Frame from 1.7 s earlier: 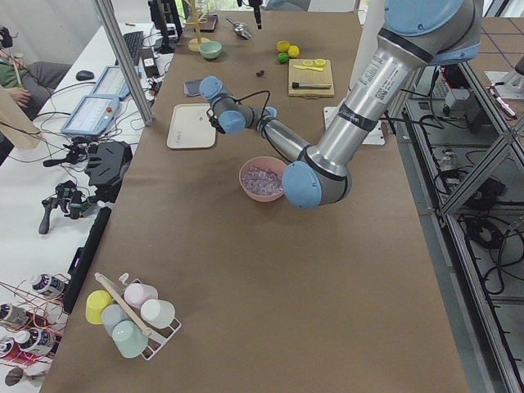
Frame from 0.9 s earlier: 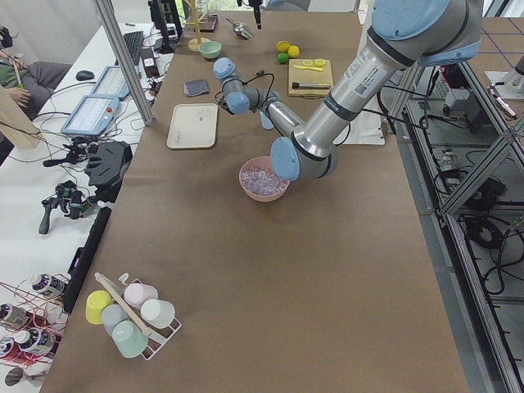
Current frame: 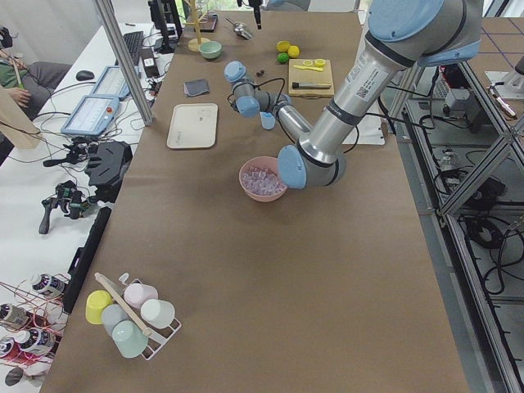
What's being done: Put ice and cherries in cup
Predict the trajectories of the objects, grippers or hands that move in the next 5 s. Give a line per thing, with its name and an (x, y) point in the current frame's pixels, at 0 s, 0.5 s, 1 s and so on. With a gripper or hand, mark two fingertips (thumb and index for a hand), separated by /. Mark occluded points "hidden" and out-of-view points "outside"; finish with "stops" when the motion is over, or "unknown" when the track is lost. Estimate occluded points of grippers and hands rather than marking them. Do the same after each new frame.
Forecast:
robot's left gripper: (268, 112)/(265, 109) (272, 112)/(268, 109) (272, 114)/(263, 106) (263, 121)/(252, 109) (248, 133)/(239, 117) (251, 143)/(252, 128) (262, 162)/(272, 149) (272, 171)/(283, 161) (274, 181)/(286, 171) (274, 188)/(286, 177) (274, 190)/(286, 180)

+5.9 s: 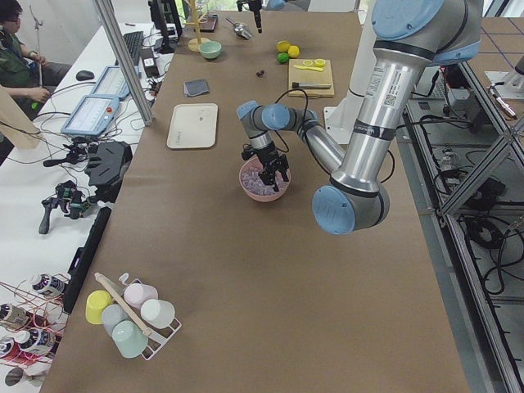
clear ice cube: (274, 189) (274, 189) (274, 189) (274, 185) (273, 179) (272, 172) (265, 155) (258, 137) (261, 126) (266, 116) hidden
hand on the left: (44, 89)/(49, 94) (53, 74)/(58, 77) (62, 58)/(66, 61) (68, 53)/(72, 55) (72, 52)/(77, 55) (77, 51)/(82, 54) (80, 51)/(86, 55) (84, 52)/(90, 56) (86, 53)/(92, 57) stops
hand on the right: (39, 57)/(44, 64) (60, 49)/(65, 55) (80, 42)/(86, 45) (84, 39)/(90, 42) (81, 38)/(87, 42) (79, 37)/(85, 41) (87, 40)/(94, 44) (95, 44)/(102, 46) (107, 36)/(114, 36) (120, 26)/(127, 24) (113, 29)/(117, 27)
robot's left gripper: (278, 192)/(287, 182) (278, 192)/(287, 183) (277, 193)/(287, 183) (276, 193)/(286, 184) (279, 187)/(285, 181) (274, 175)/(279, 168) (265, 156)/(269, 148) (258, 139)/(259, 131) (254, 125)/(254, 117) (265, 114)/(264, 106) (272, 111)/(271, 104)

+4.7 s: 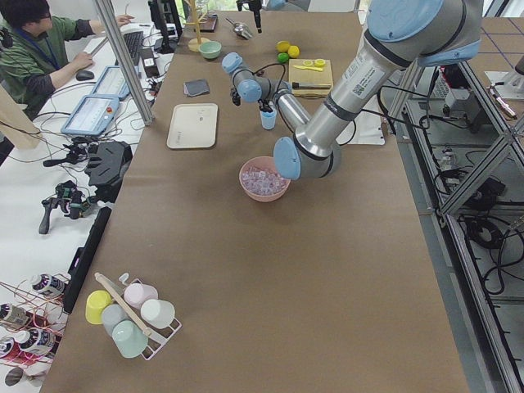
hand on the left: (88, 55)/(93, 60) (89, 55)/(94, 60) (89, 56)/(95, 61) (89, 55)/(95, 61) (89, 55)/(94, 61) (88, 55)/(94, 60) (88, 54)/(95, 60) (88, 54)/(95, 60) (87, 51)/(93, 55) (85, 48)/(90, 50) (84, 46)/(89, 47)
hand on the right: (127, 21)/(133, 17) (99, 37)/(100, 38) (80, 49)/(76, 52) (81, 49)/(76, 53) (81, 49)/(77, 53) (82, 49)/(77, 53) (81, 49)/(76, 53) (78, 50)/(70, 55) (78, 50)/(70, 55) (79, 50)/(73, 54) (79, 50)/(74, 53)
robot's left gripper: (271, 112)/(270, 105) (272, 110)/(270, 103) (271, 111)/(269, 99) (265, 115)/(262, 100) (235, 132)/(233, 116) (203, 161)/(207, 144) (185, 220)/(199, 199) (195, 269)/(213, 245) (197, 273)/(215, 249) stops
robot's right gripper: (260, 32)/(260, 24) (261, 32)/(260, 24) (261, 32)/(260, 24) (260, 32)/(260, 24) (258, 35)/(257, 28) (253, 42)/(253, 35) (252, 54)/(253, 45) (254, 63)/(253, 54) (251, 73)/(251, 64) (252, 73)/(254, 65) (256, 71)/(258, 63)

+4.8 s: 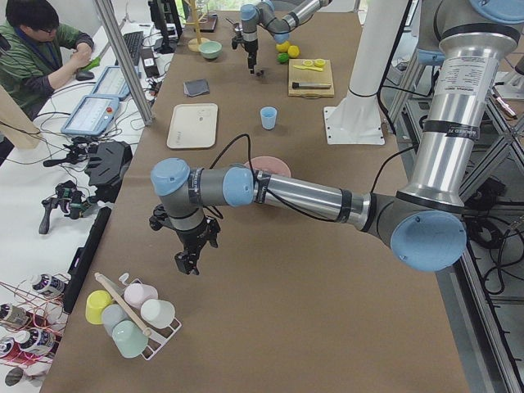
dark red cherries: (260, 73) (260, 73) (260, 73) (260, 73) (260, 73) (261, 73) (259, 74) (257, 75) (257, 79) (266, 91) (273, 101)
robot's left gripper: (197, 273)/(214, 248) (198, 274)/(215, 249) (198, 273)/(216, 249) (200, 274)/(217, 250) (200, 275)/(218, 250) (201, 275)/(218, 250) (201, 274)/(218, 250) (200, 275)/(217, 250) (205, 278)/(220, 252) (209, 280)/(222, 253) (209, 283)/(222, 255)
robot's right gripper: (253, 73)/(255, 64) (258, 72)/(260, 64) (259, 75)/(261, 66) (260, 77)/(262, 67) (261, 77)/(262, 70) (261, 75)/(262, 73) (260, 76)/(261, 74) (255, 76)/(256, 75) (258, 82)/(259, 81) (273, 95)/(274, 94) (272, 105)/(273, 105)

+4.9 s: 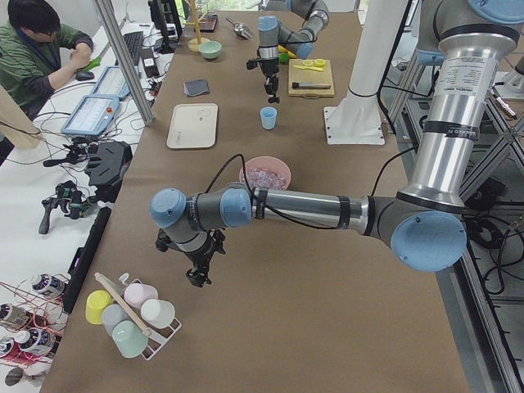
dark red cherries: (273, 100) (271, 103) (269, 106) (268, 115) hidden hidden hidden hidden hidden hidden hidden
hand on the left: (84, 47)/(88, 47) (84, 47)/(88, 47) (84, 47)/(88, 47) (84, 47)/(88, 47) (84, 47)/(88, 47) (84, 47)/(88, 47) (83, 48)/(88, 49) (83, 49)/(88, 51) (83, 51)/(88, 52) (81, 56)/(87, 57) (78, 61)/(85, 63)
robot's left gripper: (209, 282)/(222, 255) (209, 283)/(222, 256) (208, 281)/(221, 254) (206, 280)/(220, 253) (205, 279)/(218, 252) (202, 279)/(216, 252) (200, 282)/(213, 254) (199, 300)/(211, 269) (191, 318)/(199, 284) (186, 306)/(191, 273) (186, 296)/(192, 262)
robot's right gripper: (273, 103)/(274, 102) (269, 110)/(269, 109) (267, 110)/(268, 110) (267, 109)/(270, 106) (265, 104)/(270, 98) (258, 85)/(261, 76) (253, 50)/(252, 41) (255, 15)/(254, 8) (258, 4)/outside (260, 1)/outside (260, 0)/outside

